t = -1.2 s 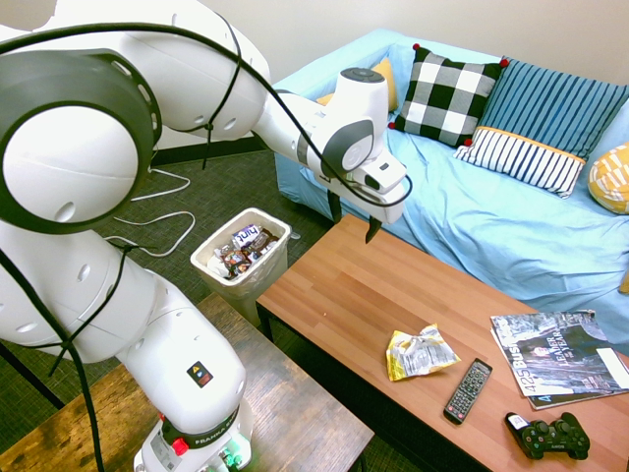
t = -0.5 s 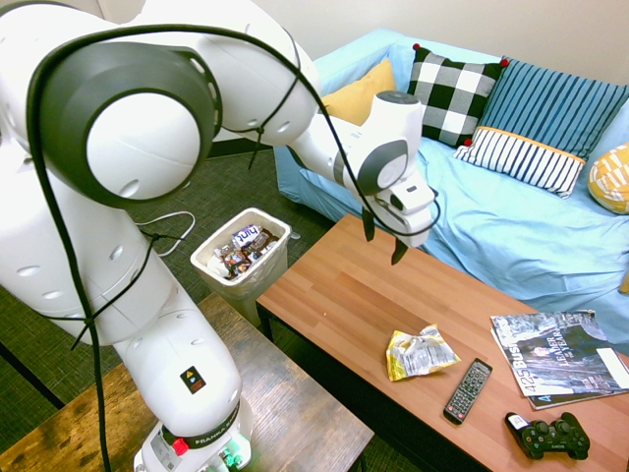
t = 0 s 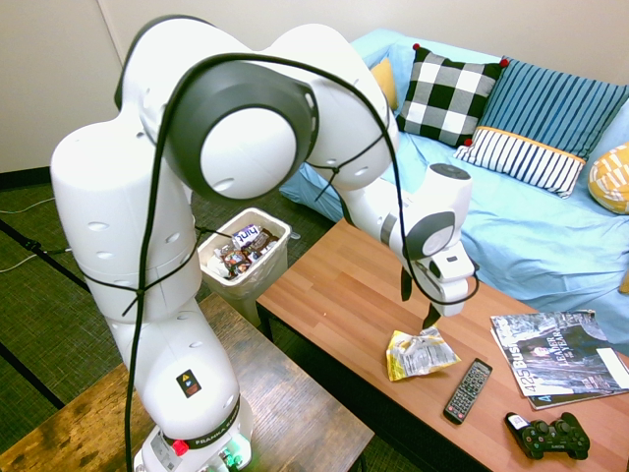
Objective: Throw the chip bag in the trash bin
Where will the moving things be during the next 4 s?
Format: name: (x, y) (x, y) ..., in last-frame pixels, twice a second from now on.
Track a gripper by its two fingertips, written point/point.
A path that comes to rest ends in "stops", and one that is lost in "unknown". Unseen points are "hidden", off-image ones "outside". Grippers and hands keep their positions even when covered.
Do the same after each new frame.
yellow and white chip bag: (420, 354) (421, 352) (420, 354) (421, 351) (406, 324) (349, 236) (262, 206) (232, 226) (234, 234)
gripper: (426, 326)/(408, 300) (429, 357)/(414, 332) (431, 357)/(417, 332) (428, 352)/(418, 335) (423, 327)/(419, 321) (350, 221)/(350, 221) (247, 187)/(247, 187) (234, 222)/(234, 222) (234, 219)/(234, 219)

